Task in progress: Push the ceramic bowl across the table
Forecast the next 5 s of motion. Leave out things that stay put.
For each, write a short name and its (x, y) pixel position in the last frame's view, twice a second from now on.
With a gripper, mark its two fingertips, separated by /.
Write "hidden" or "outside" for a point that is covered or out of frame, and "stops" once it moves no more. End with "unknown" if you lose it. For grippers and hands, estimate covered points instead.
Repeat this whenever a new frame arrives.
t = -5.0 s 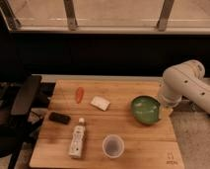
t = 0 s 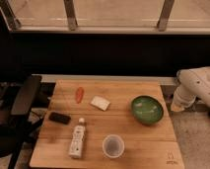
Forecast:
green ceramic bowl: (147, 110) (147, 110) (147, 110) (147, 110) (147, 110) (147, 110) (144, 109) (140, 107) (135, 105) (131, 103) (127, 100)
robot's right gripper: (173, 110)/(173, 109) (171, 111)/(171, 110) (166, 111)/(166, 110) (167, 113)/(167, 111) (170, 118)/(169, 117) (167, 119)/(167, 118) (162, 119)/(162, 118) (158, 118)/(158, 117) (152, 117)/(152, 116) (147, 115)/(147, 114) (142, 113)/(141, 112)

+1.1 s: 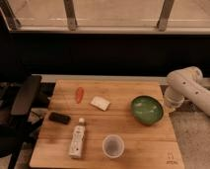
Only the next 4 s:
green ceramic bowl: (147, 110) (147, 110) (147, 110) (147, 110) (144, 109) (139, 106) (134, 104) (130, 102) (126, 100)
robot's right gripper: (165, 111)/(164, 110) (168, 114)/(168, 113) (170, 119)/(170, 118) (164, 119)/(164, 118) (160, 119)/(160, 118) (158, 118)/(158, 117) (152, 117)/(152, 116) (146, 115)/(146, 114) (140, 113)/(140, 112)

